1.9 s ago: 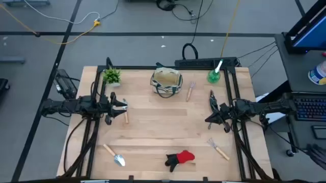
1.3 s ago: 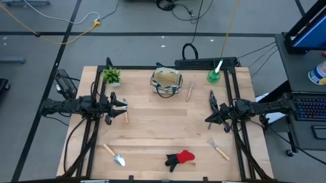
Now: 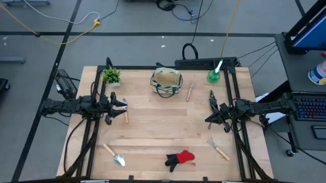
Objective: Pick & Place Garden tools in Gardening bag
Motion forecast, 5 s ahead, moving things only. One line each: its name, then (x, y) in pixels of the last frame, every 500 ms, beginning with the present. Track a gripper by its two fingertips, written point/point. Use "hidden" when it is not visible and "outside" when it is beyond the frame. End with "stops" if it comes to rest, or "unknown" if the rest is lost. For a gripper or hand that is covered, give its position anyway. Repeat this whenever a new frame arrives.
robot's left gripper: (127, 105)/(126, 111) (127, 105)/(126, 111) (127, 102)/(127, 107) (126, 97)/(127, 102) stops
robot's right gripper: (204, 122)/(204, 122) (202, 113)/(202, 113) (203, 101)/(203, 101) (205, 99)/(205, 99) (206, 99)/(206, 99) (203, 104)/(203, 104) (201, 111)/(201, 111) (190, 123)/(190, 122) (180, 137)/(180, 136) (178, 147)/(178, 145) (183, 155)/(180, 148)

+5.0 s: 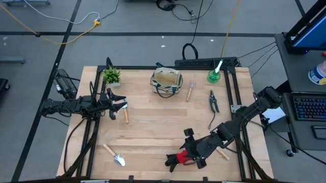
red and black gardening glove: (180, 159) (180, 159) (179, 159) (179, 159) (178, 159) (175, 158) (163, 155) (153, 141) (154, 112) (158, 87) (162, 67)
robot's right gripper: (183, 155)/(180, 148) (185, 155)/(182, 146) (186, 159)/(182, 150) (188, 162)/(184, 153) (186, 162)/(183, 153) (183, 160)/(182, 158) (165, 159)/(165, 158) (156, 148)/(156, 146) (157, 118)/(156, 116) (159, 87)/(159, 86) (165, 71)/(166, 70)

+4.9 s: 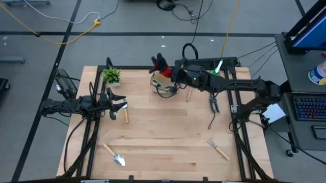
red and black gardening glove: (162, 67) (161, 67) (161, 71) (161, 73) (162, 75) (162, 76) (162, 76) (162, 76) (163, 77) stops
robot's right gripper: (165, 72)/(166, 70) (164, 72)/(165, 70) (166, 77)/(166, 75) (166, 78)/(167, 76) (167, 79)/(168, 77) (169, 80)/(170, 77) (168, 82)/(170, 77) (167, 81)/(169, 73) (166, 78)/(169, 70) (174, 71)/(177, 64) (181, 68)/(186, 63)

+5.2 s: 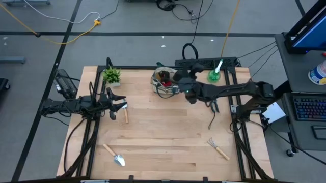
robot's right gripper: (186, 64)/(192, 59) (200, 59)/(210, 55) (212, 56)/(224, 54) (209, 56)/(220, 55) (198, 65)/(208, 62) (195, 70)/(204, 66) (197, 66)/(206, 64) (203, 64)/(212, 63) (208, 60)/(216, 61) (207, 62)/(214, 64) (210, 61)/(217, 64)

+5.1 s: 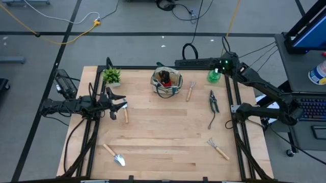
robot's right gripper: (210, 61)/(217, 63) (210, 62)/(218, 63) (210, 61)/(218, 62) (209, 57)/(217, 58) (214, 57)/(222, 59) (215, 63)/(224, 65) (215, 64)/(224, 67) (215, 64)/(223, 67) (214, 63)/(223, 65) (214, 67)/(222, 70) (215, 65)/(220, 67)

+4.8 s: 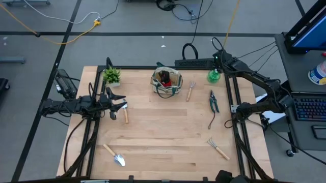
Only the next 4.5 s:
green spray bottle: (214, 74) (213, 73) (210, 71) (207, 64) (203, 61) (194, 63) (182, 67) (176, 73) (174, 74) (175, 76)
robot's right gripper: (214, 65)/(220, 67) (216, 65)/(218, 66) (215, 64)/(216, 64) (215, 57)/(216, 58) (214, 53)/(215, 54) (209, 54)/(210, 54) (193, 60)/(194, 59) (186, 67)/(186, 66) (182, 69)/(182, 67) (182, 70)/(182, 69)

